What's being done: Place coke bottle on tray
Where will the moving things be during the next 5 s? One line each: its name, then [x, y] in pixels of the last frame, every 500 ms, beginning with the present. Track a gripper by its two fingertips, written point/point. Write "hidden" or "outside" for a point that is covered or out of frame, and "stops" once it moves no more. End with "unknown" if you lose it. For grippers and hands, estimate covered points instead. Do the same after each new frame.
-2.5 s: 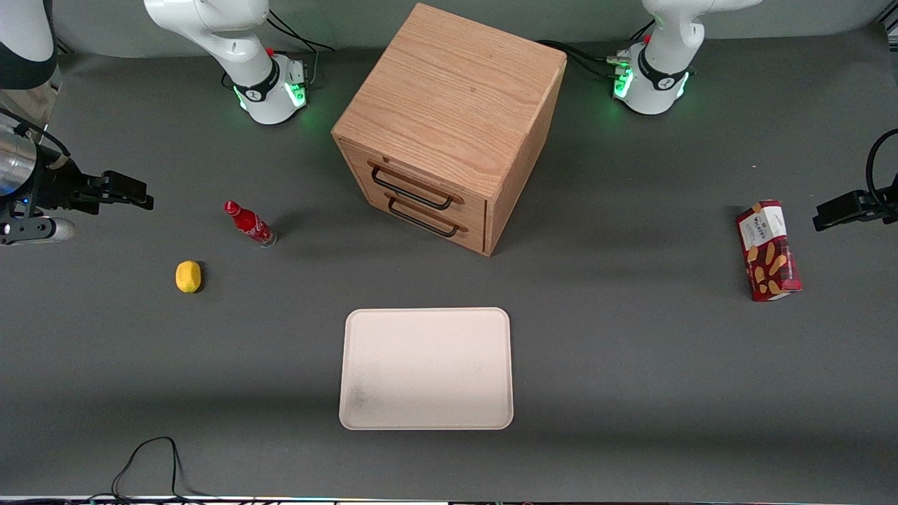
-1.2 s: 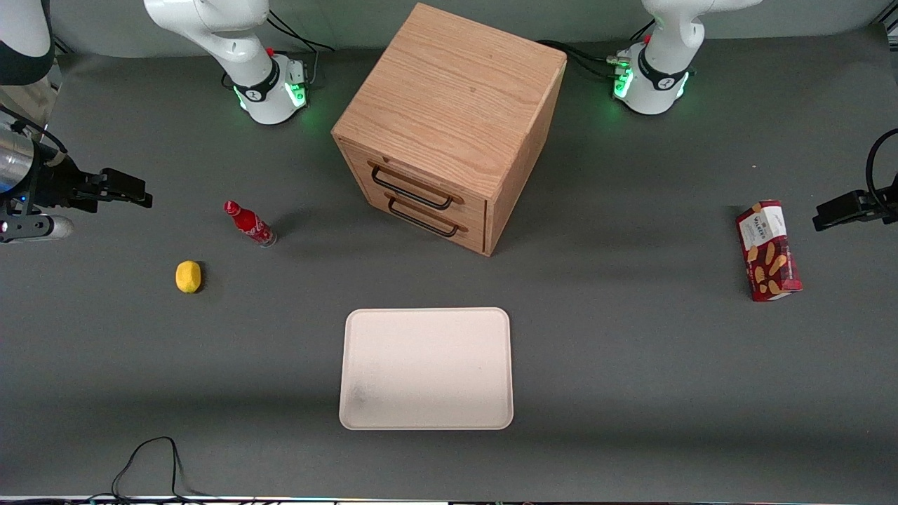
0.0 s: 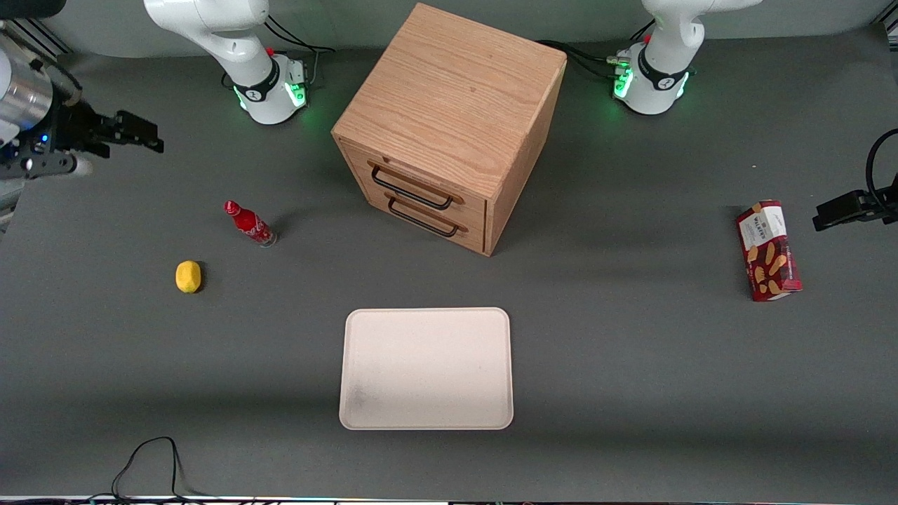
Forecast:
red coke bottle: [250, 224] [250, 224] [250, 224] [250, 224] [250, 224] [250, 224] [250, 224] [250, 224] [249, 225] [247, 227] [223, 229]
gripper: [112, 152]/[161, 147] [128, 122]/[177, 117] [133, 133]/[181, 128] [157, 163]/[201, 159] [181, 190]/[222, 186] [197, 201]/[236, 198] [214, 213]/[251, 209] [219, 213]/[251, 210] [231, 213]/[243, 212] [228, 215]/[241, 214] [190, 201]/[204, 199]

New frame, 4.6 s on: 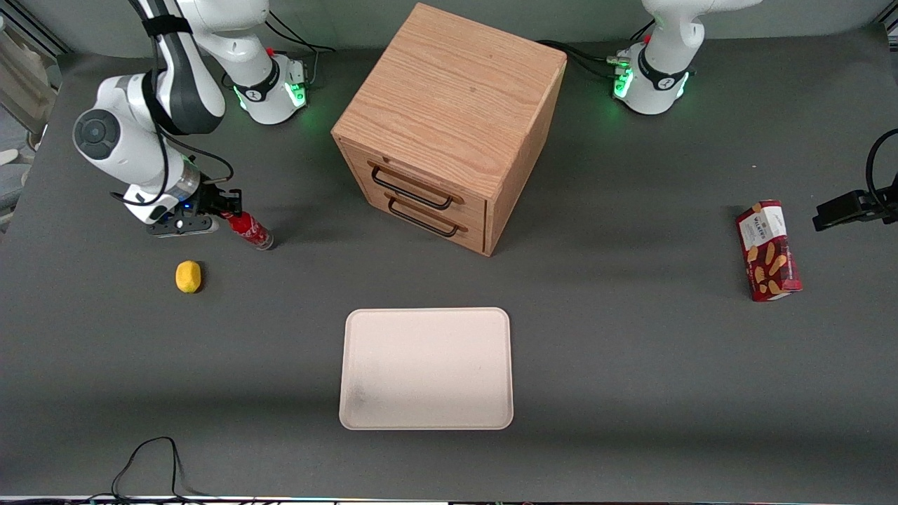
red coke bottle: [247, 227] [219, 230] [190, 240] [213, 280] [275, 336] [319, 373] [346, 389] [355, 388] stops
gripper: [226, 215]/[238, 213] [182, 197]/[197, 196] [137, 204]/[154, 202] [179, 269]/[196, 269] [251, 327]/[266, 330] [296, 365]/[310, 369] [323, 376]/[336, 379] [337, 371]/[351, 374] [328, 372]/[353, 377] [319, 370]/[360, 377] [315, 367]/[357, 375]

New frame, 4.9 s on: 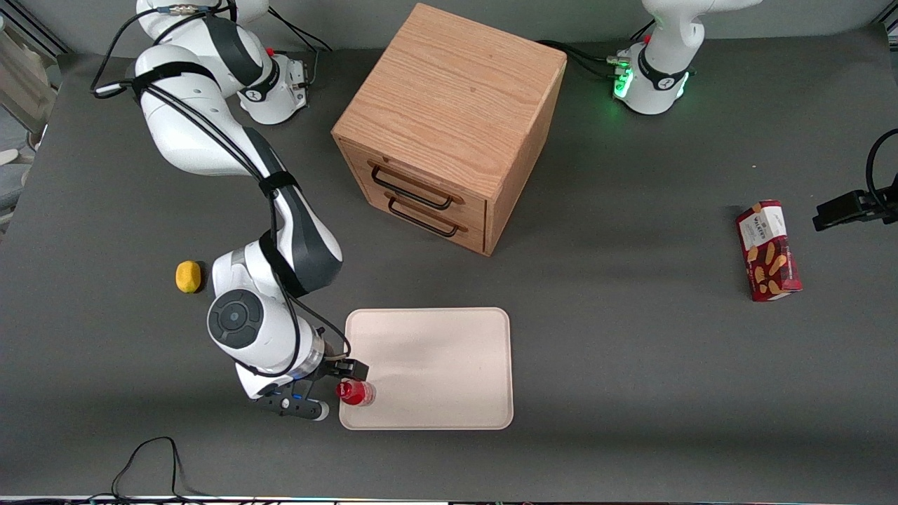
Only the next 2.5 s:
gripper: [317, 369]/[359, 376] [272, 340]/[317, 344] [204, 283]/[250, 282] [161, 216]/[208, 212] [144, 199]/[192, 195] [122, 192]/[174, 186]

